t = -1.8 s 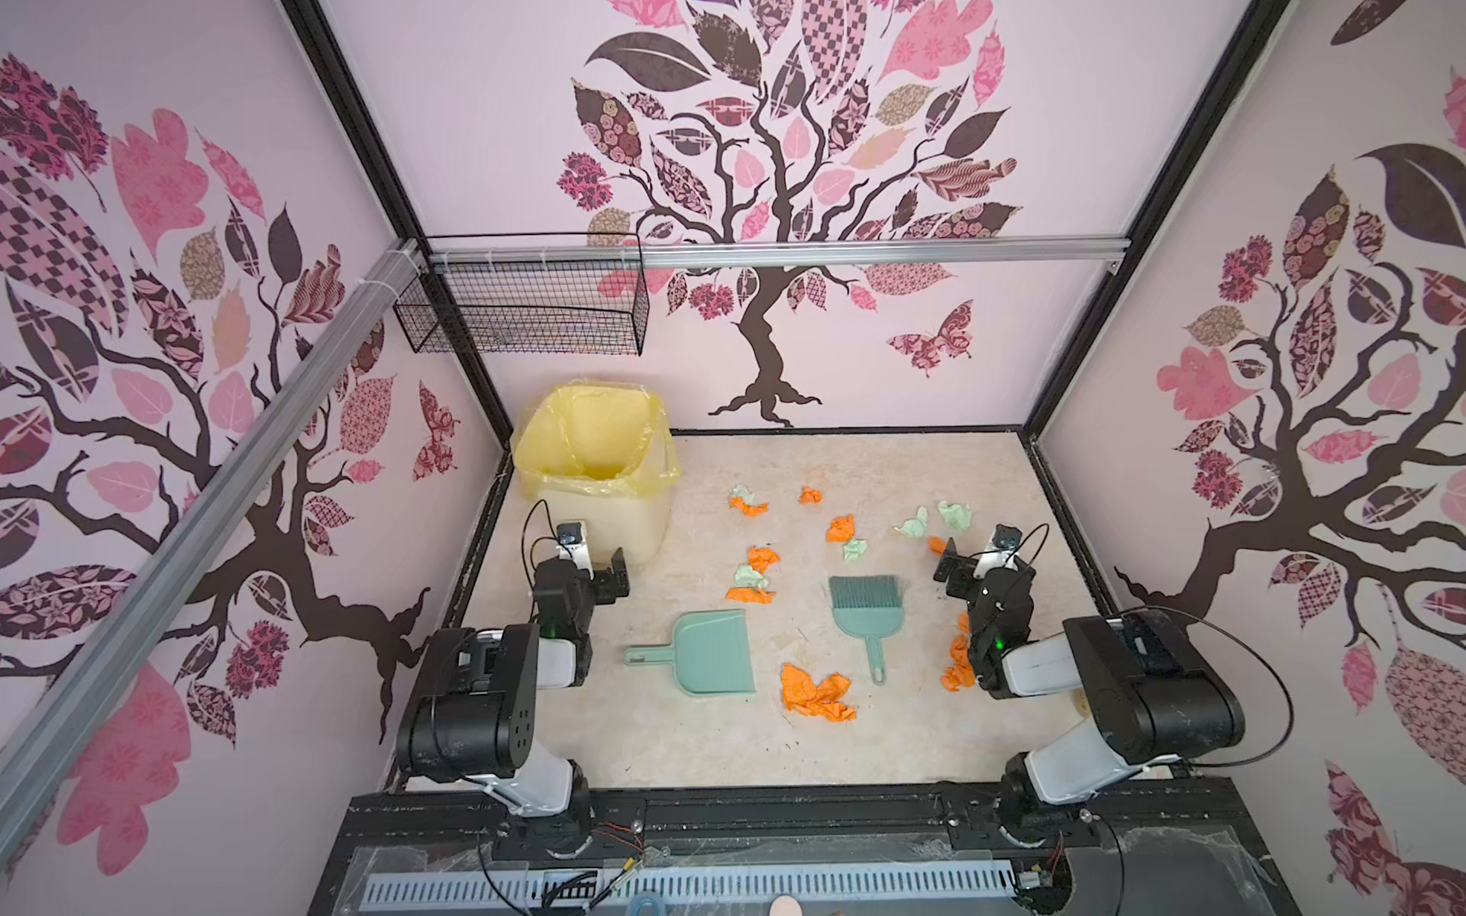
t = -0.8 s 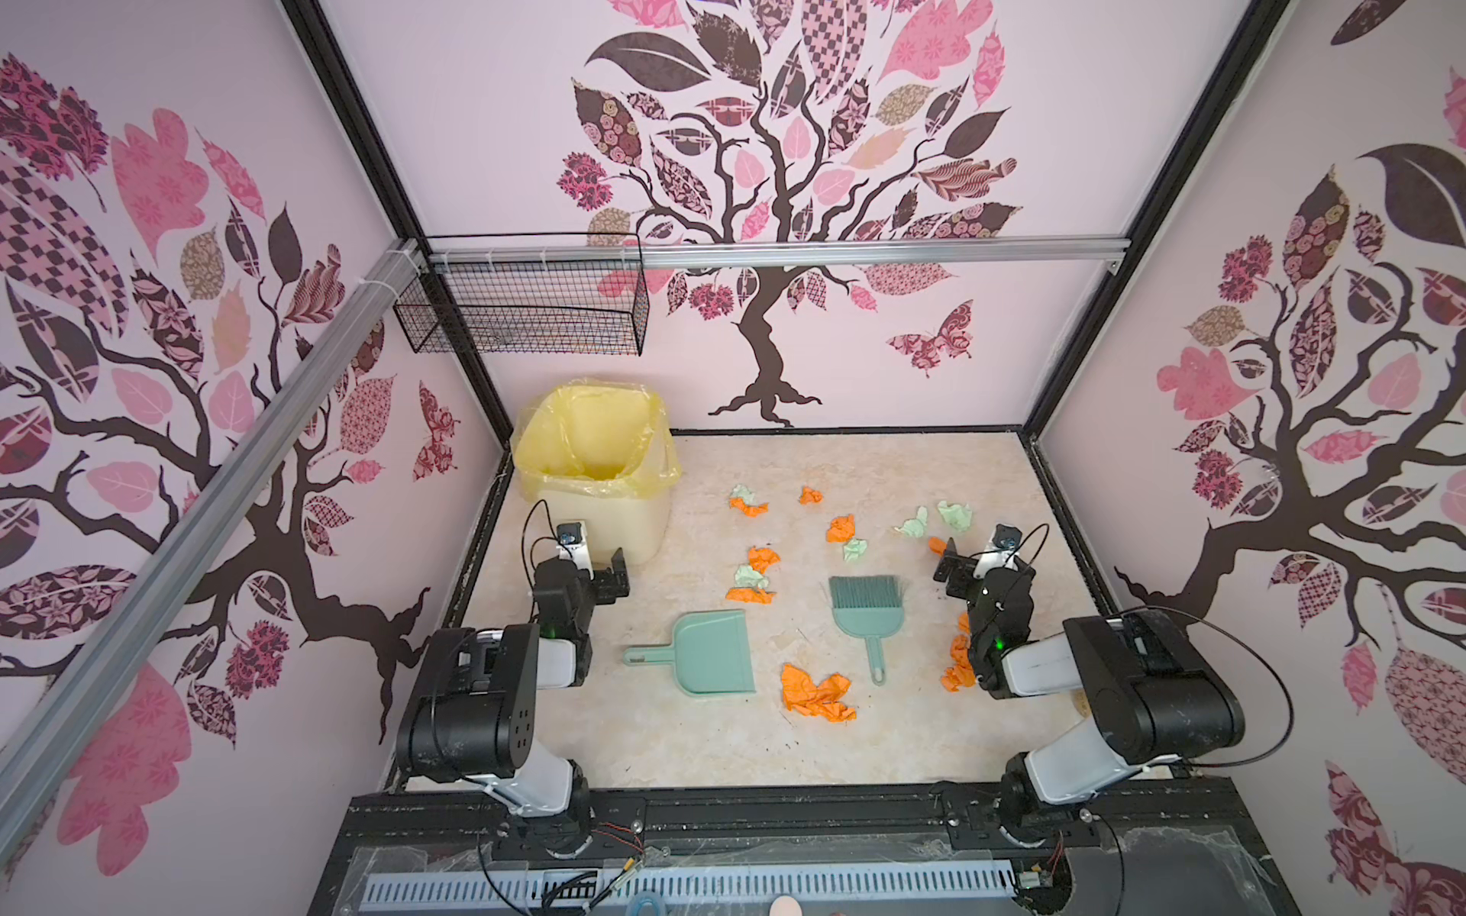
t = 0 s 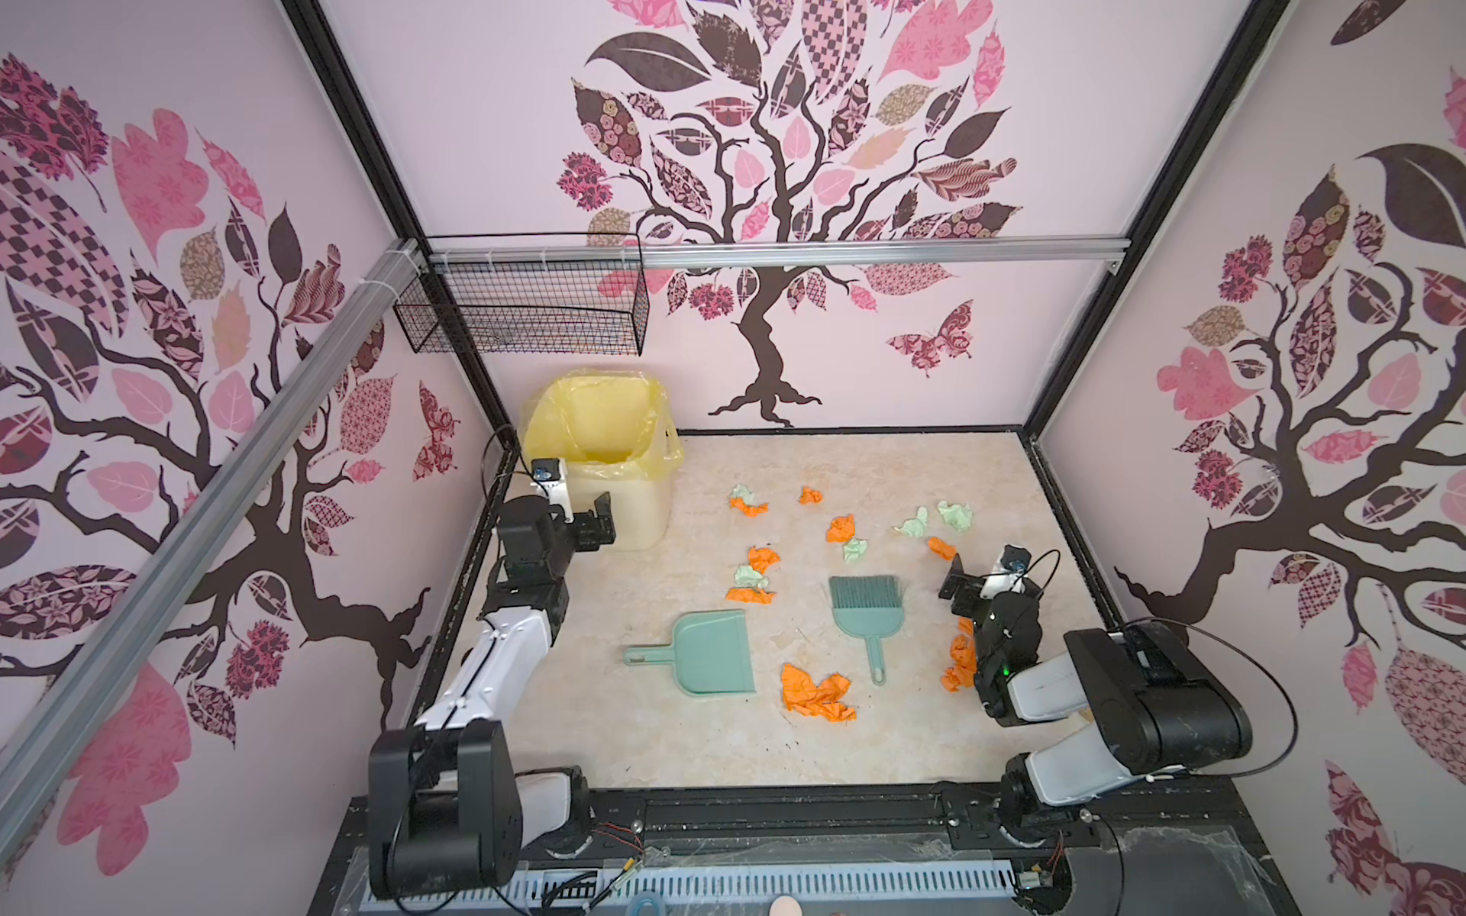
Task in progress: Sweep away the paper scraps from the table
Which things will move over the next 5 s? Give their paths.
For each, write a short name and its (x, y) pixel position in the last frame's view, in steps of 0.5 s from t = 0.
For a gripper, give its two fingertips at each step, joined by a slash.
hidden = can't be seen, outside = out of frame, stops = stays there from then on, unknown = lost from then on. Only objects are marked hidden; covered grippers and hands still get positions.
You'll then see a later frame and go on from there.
green hand brush: (866, 616) (866, 616) (866, 616) (866, 616) (866, 616) (866, 616) (872, 620) (873, 565) (862, 548) (850, 536) (847, 530)
robot's left gripper: (550, 499)/(608, 496) (568, 538)/(627, 544) (593, 561)/(646, 567) (606, 564)/(653, 574) (610, 573)/(653, 583) (610, 579)/(653, 588) (619, 579)/(661, 589) (725, 551)/(755, 561) (775, 539)/(801, 538) (792, 521)/(821, 513) (807, 537)/(837, 532)
robot's right gripper: (955, 556)/(1012, 569) (986, 487)/(1039, 511) (876, 587)/(934, 594) (877, 648)/(919, 653) (860, 655)/(893, 656) (861, 644)/(879, 645) (874, 650)/(887, 650) (877, 598)/(891, 597) (866, 581)/(879, 581) (851, 569)/(863, 570) (842, 558)/(855, 559)

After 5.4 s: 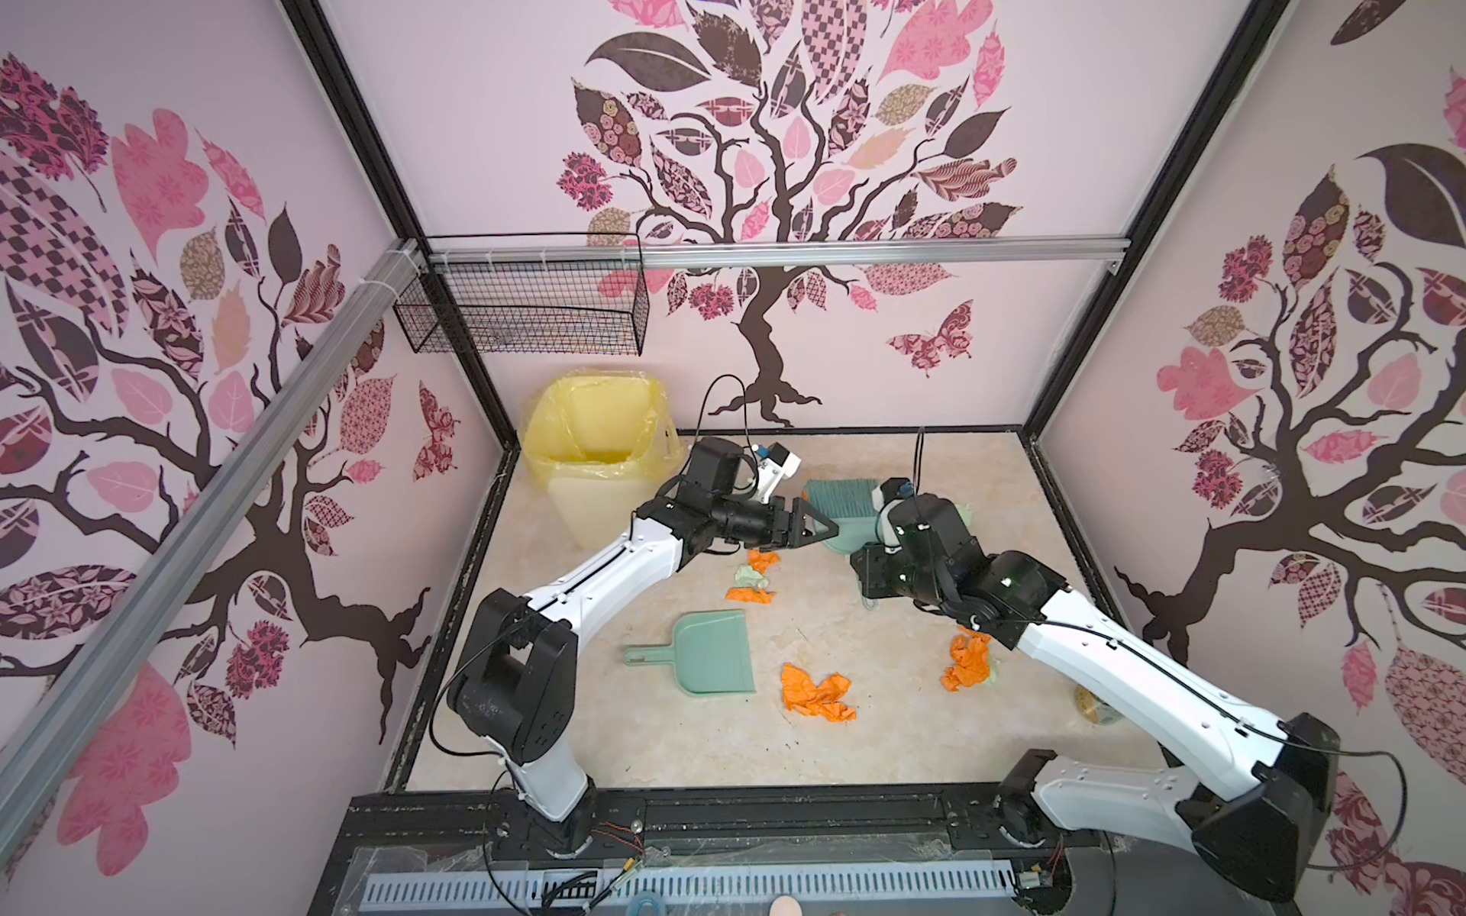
green hand brush: (845, 524) (841, 524) (840, 523) (819, 493) (793, 454) (786, 444) (786, 447) (783, 444) (783, 444) (781, 443) (799, 449)
robot's left gripper: (810, 534)/(836, 529) (824, 535)/(844, 532) (839, 531)/(844, 531) (829, 518)/(832, 517) (785, 456)/(788, 454) (784, 468)/(786, 464) (787, 458)/(788, 454) (782, 456)/(784, 452) (782, 459)/(783, 455) (781, 456)/(783, 452) (777, 484)/(795, 456)
robot's right gripper: (851, 560)/(863, 559) (848, 560)/(860, 559) (845, 561)/(858, 559) (837, 561)/(867, 559) (860, 516)/(873, 524) (841, 501)/(842, 511) (826, 487)/(825, 493) (825, 472)/(822, 479) stops

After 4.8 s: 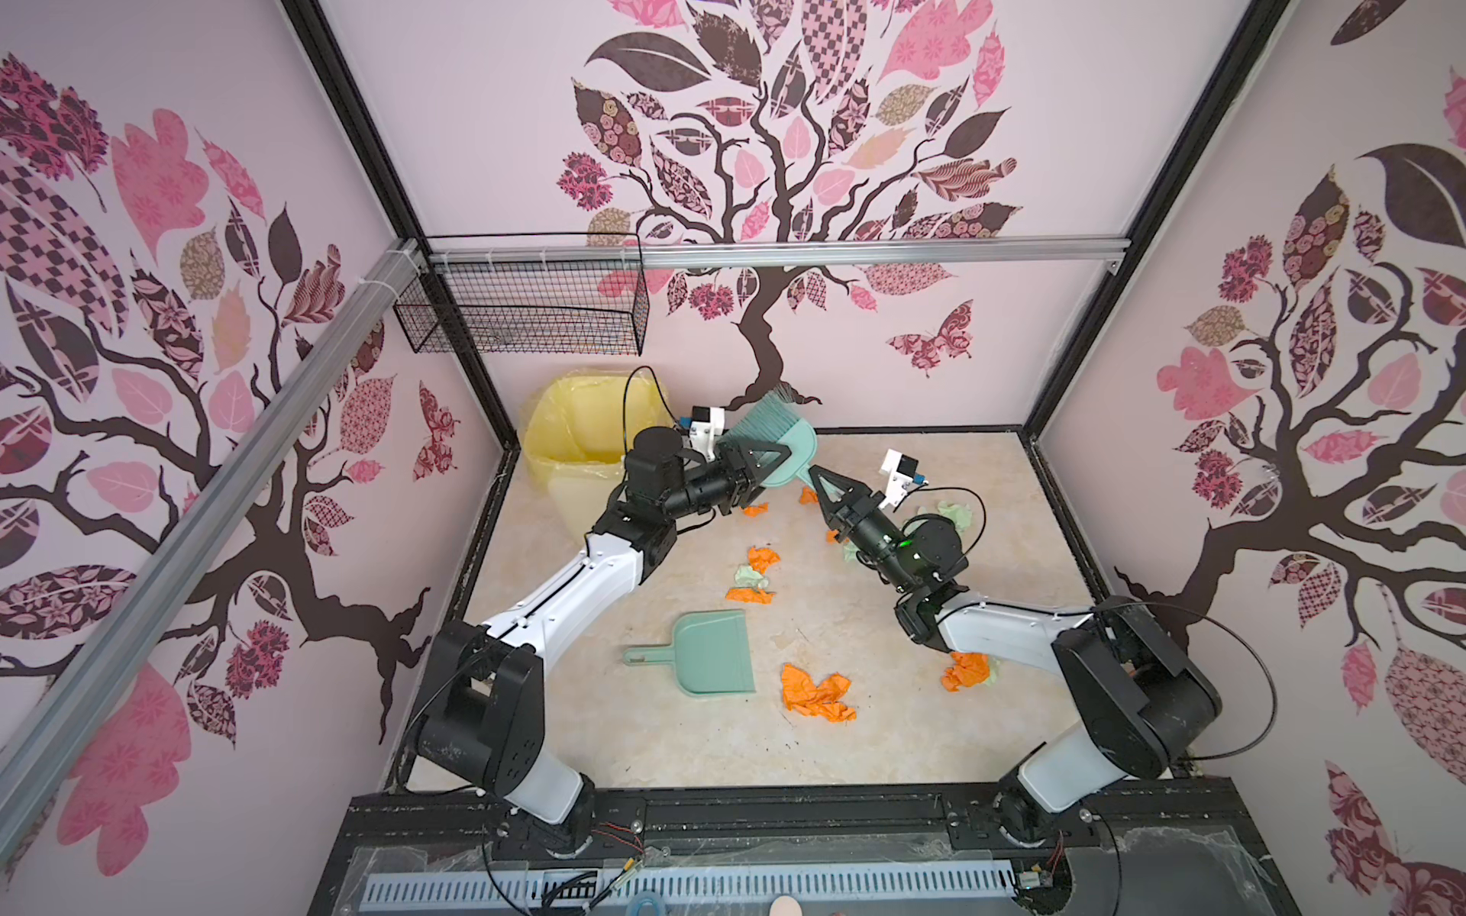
green hand brush: (781, 442) (825, 460) (862, 511) (864, 529) (864, 531) (863, 534) (861, 534) (859, 534) (859, 534) (861, 536) (843, 504)
robot's left gripper: (779, 466)/(788, 449) (733, 519)/(761, 505) (636, 622)/(661, 682) (630, 627)/(636, 691) (642, 618)/(646, 678) (652, 622)/(655, 672) (648, 638)/(655, 683) (650, 645)/(654, 679) (652, 653)/(654, 676) (652, 657)/(653, 672) (632, 650)/(638, 664)
robot's right gripper: (813, 468)/(812, 470) (850, 474)/(852, 475) (881, 512)/(885, 513) (883, 528)/(887, 529) (881, 529)/(885, 530) (881, 531)/(885, 531) (880, 532)/(884, 532) (879, 532)/(883, 533) (879, 532)/(883, 533) (881, 533)/(885, 534) (851, 498)/(855, 497)

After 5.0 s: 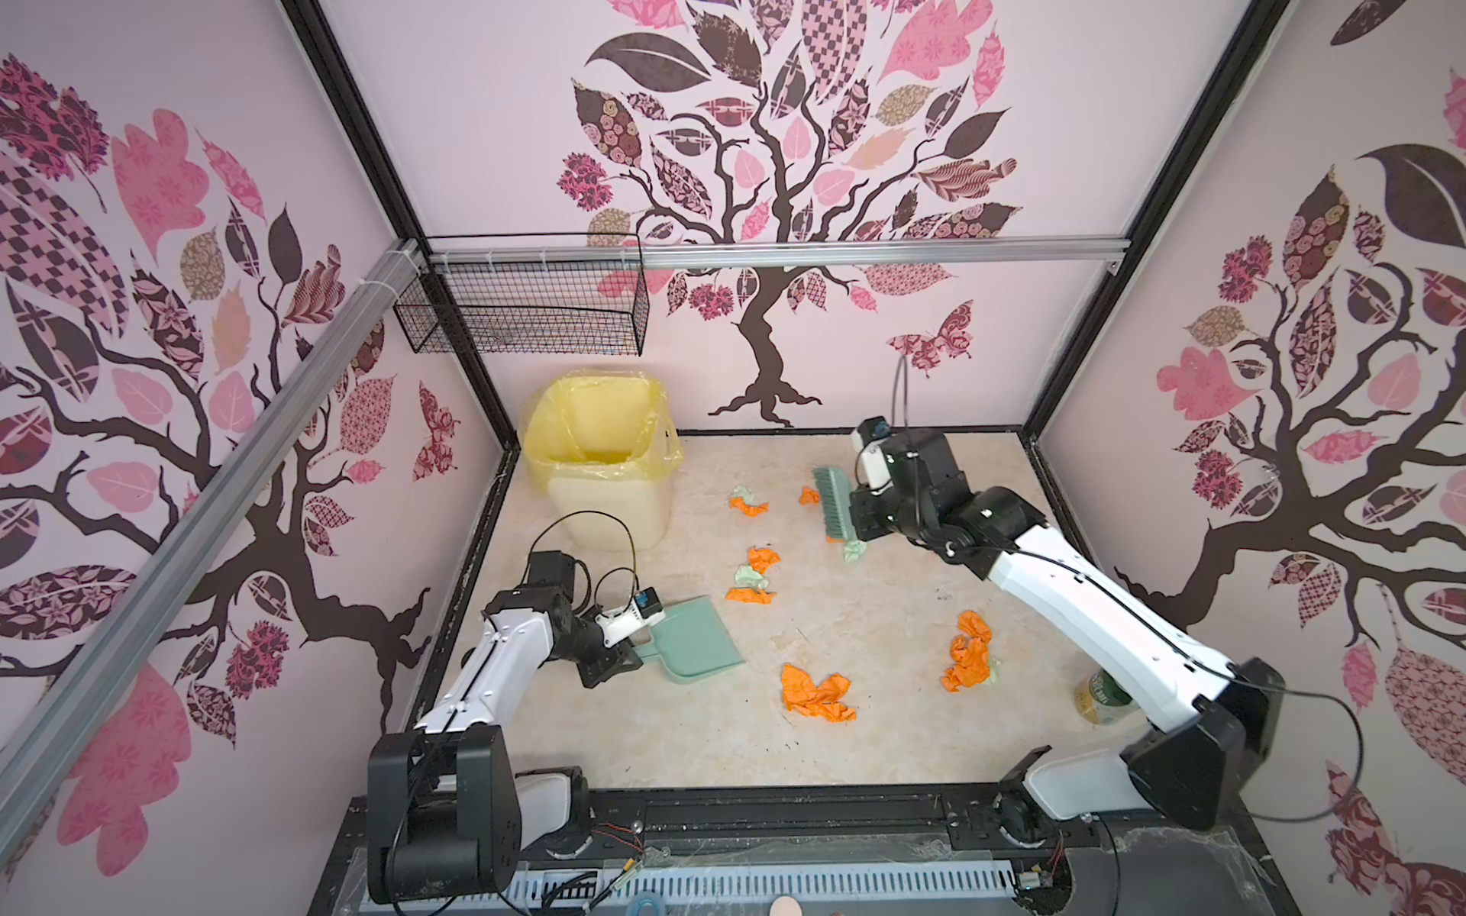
green hand brush: (843, 504) (768, 462) (747, 479) (744, 531) (744, 609) (784, 489) (858, 514) (844, 534) (796, 572) (758, 592) (746, 586)
green dustpan: (683, 641) (670, 642) (674, 643) (676, 641) (678, 641) (668, 636) (686, 634) (699, 637) (705, 635) stops
orange and green paper scrap: (747, 502) (747, 502) (747, 502) hidden hidden (758, 602) (758, 602) (757, 603) (744, 607) (729, 609) (719, 610)
orange paper scrap: (841, 529) (841, 529) hidden hidden (841, 529) (841, 529) (841, 529) hidden hidden (755, 614) (734, 604)
light green paper scrap: (854, 550) (854, 550) (854, 550) hidden (854, 550) (854, 550) (854, 550) (844, 555) (787, 596) (746, 623) (735, 624)
orange paper scrap: (763, 556) (763, 556) (763, 556) (767, 571) (781, 627) (786, 623) (786, 623) (792, 625) (784, 630) (767, 634) (746, 633)
light green paper scrap: (749, 577) (749, 577) (749, 577) (749, 577) hidden (761, 627) (761, 627) (765, 625) (734, 618) (707, 619) (696, 627)
long orange paper scrap: (749, 595) (749, 595) (749, 595) (750, 604) (756, 637) (756, 637) (757, 637) (766, 636) (753, 634) (734, 631) (721, 631)
robot's left gripper: (632, 650)/(638, 664) (620, 661)/(627, 673) (624, 663)/(632, 675) (627, 661)/(635, 672) (628, 660)/(636, 672) (618, 653)/(626, 665) (635, 645)/(642, 658) (649, 648)/(656, 661) (653, 647)/(660, 660) stops
robot's right gripper: (851, 498)/(855, 497) (780, 443)/(781, 439) (748, 475)/(747, 471) (748, 523)/(747, 519) (749, 587)/(748, 582) (802, 474)/(805, 470) (856, 508)/(859, 505) (842, 527)/(846, 524) (783, 573)/(786, 569) (760, 587)/(763, 584) (737, 576)/(741, 574)

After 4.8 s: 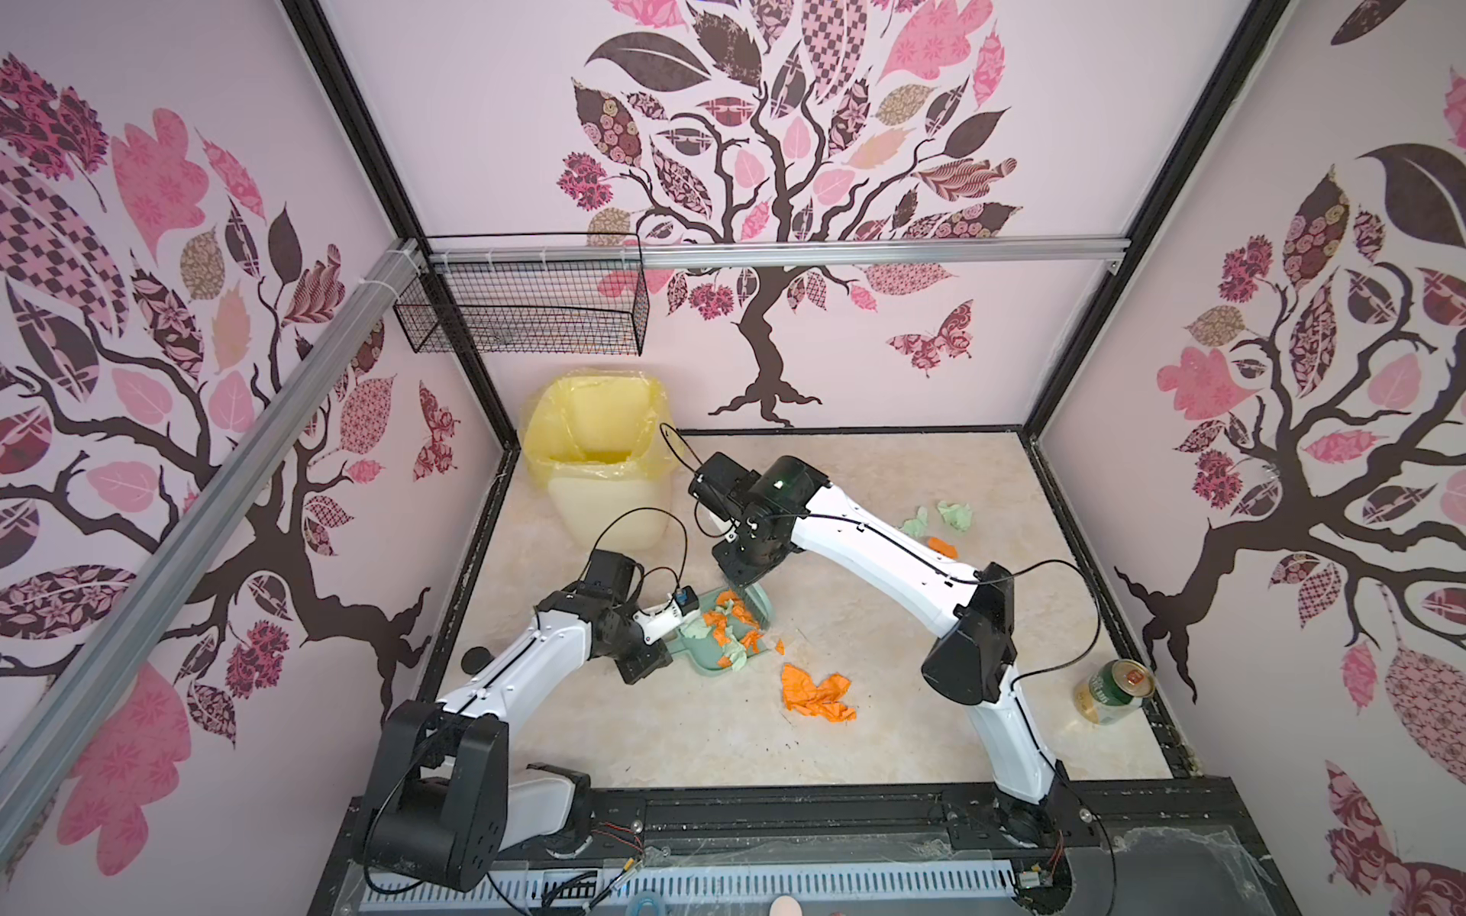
green hand brush: (744, 586) (748, 586) (825, 550) (806, 477) (779, 501) (755, 541) (758, 574) (748, 599) (743, 589) (770, 546) (816, 561)
green dustpan: (710, 632) (712, 632) (712, 632) (712, 632) (712, 632) (712, 632) (712, 632) (712, 632) (716, 629) (718, 620) (706, 576)
orange and green paper scrap: (719, 609) (719, 611) (719, 611) (719, 611) (719, 611) (719, 611) (718, 614) (711, 620) (712, 615) (716, 602) (707, 556)
small orange paper scrap: hidden hidden hidden (811, 495) hidden hidden (774, 589) (749, 618) (741, 618) (744, 604) (742, 563)
orange paper scrap: (735, 605) (731, 603) (740, 593) (740, 593) (740, 593) (740, 593) (734, 603) (722, 617) (720, 613) (723, 597) (715, 550)
light green paper scrap: (735, 627) (733, 619) (740, 609) (740, 609) (740, 609) (740, 609) (736, 627) (723, 650) (722, 652) (725, 641) (716, 602)
orange paper scrap: (749, 637) (741, 629) (740, 627) (740, 627) (740, 627) (740, 627) (740, 627) (732, 632) (731, 629) (735, 618) (728, 577)
light green paper scrap: (696, 627) (696, 627) (696, 627) (696, 627) (696, 627) (696, 627) (696, 627) (692, 630) (692, 627) (693, 618) (681, 575)
long orange paper scrap: (719, 630) (723, 632) (724, 632) (724, 632) (724, 632) (724, 632) (724, 632) (714, 633) (711, 629) (714, 618) (704, 577)
robot's left gripper: (661, 649)/(667, 661) (662, 647)/(668, 659) (662, 647)/(668, 660) (662, 647)/(668, 660) (662, 647)/(668, 660) (662, 647)/(668, 660) (662, 647)/(668, 660) (662, 647)/(668, 660) (662, 645)/(669, 658) (669, 642)/(677, 654) (664, 595)/(672, 608)
robot's right gripper: (743, 571)/(747, 568) (748, 574)/(752, 572) (821, 539)/(825, 537) (816, 442)/(818, 439) (800, 495)/(801, 491) (775, 536)/(777, 532) (764, 576)/(767, 572) (743, 596)/(746, 593) (740, 584)/(744, 581) (777, 522)/(782, 520) (839, 532)/(844, 531)

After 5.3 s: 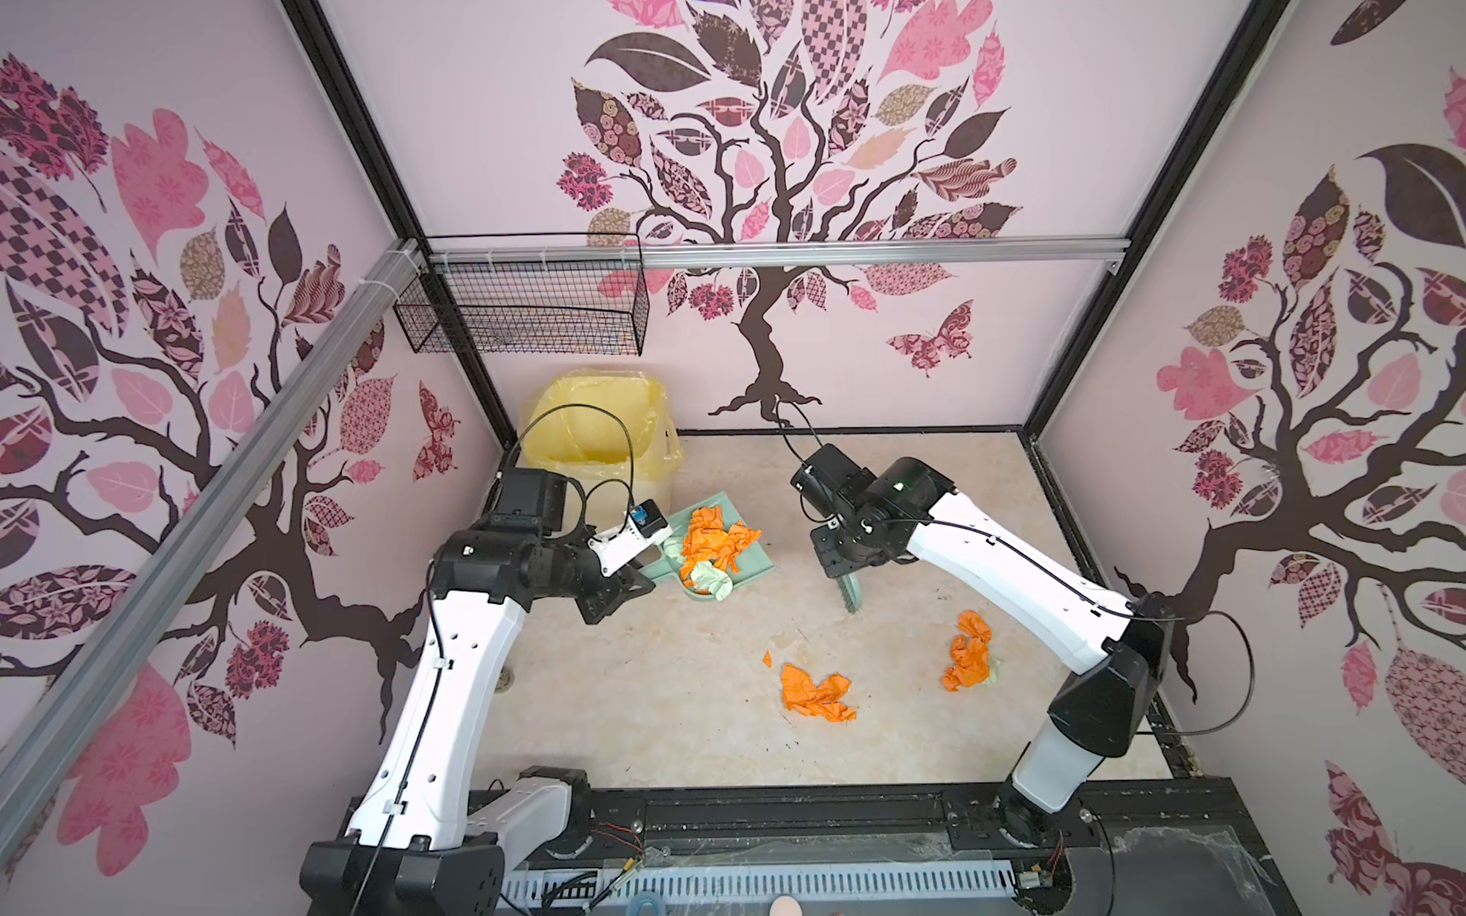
green hand brush: (843, 570) (845, 575) (847, 583) (842, 588) (842, 594) (845, 600) (845, 602) (870, 561) (901, 509) (929, 462) (909, 483)
green dustpan: (699, 550) (677, 516) (644, 457) (613, 427) (592, 418) (572, 414) (545, 391) (579, 463) (630, 561) (679, 654) (687, 669)
orange and green paper scrap: (701, 529) (678, 496) (646, 437) (614, 411) (596, 405) (582, 405) hidden hidden hidden hidden hidden
small orange paper scrap: (740, 538) (718, 504) (685, 443) (652, 414) (630, 405) (609, 402) hidden hidden hidden hidden hidden
orange paper scrap: (710, 522) (686, 488) (653, 430) (620, 404) (607, 396) (598, 393) hidden hidden hidden hidden hidden
light green paper scrap: (710, 579) (685, 545) (653, 483) (622, 449) (604, 440) (589, 438) hidden hidden hidden hidden hidden
orange paper scrap: (724, 552) (701, 519) (669, 459) (636, 428) (619, 420) (605, 417) (602, 419) hidden hidden hidden hidden
light green paper scrap: (673, 550) (651, 516) (621, 459) (590, 432) (578, 425) (571, 424) hidden hidden hidden hidden hidden
long orange paper scrap: (699, 552) (676, 516) (644, 457) (613, 427) (597, 420) (584, 417) hidden hidden hidden hidden hidden
robot's left gripper: (642, 572)/(649, 587) (618, 544)/(625, 558) (576, 472)/(585, 485) (552, 448)/(561, 459) (519, 431)/(529, 442) (517, 403)/(524, 418) (487, 386)/(491, 404) (480, 372)/(485, 390) (532, 498)/(540, 518) (617, 666)/(621, 683) (633, 678)/(638, 693)
robot's right gripper: (841, 553)/(846, 551) (848, 563)/(853, 562) (847, 567)/(851, 565) (844, 572)/(849, 570) (841, 578)/(846, 577) (843, 584)/(848, 582) (845, 587)/(849, 585) (846, 586)/(850, 584) (866, 501)/(871, 499) (955, 452)/(958, 449) (942, 483)/(944, 480)

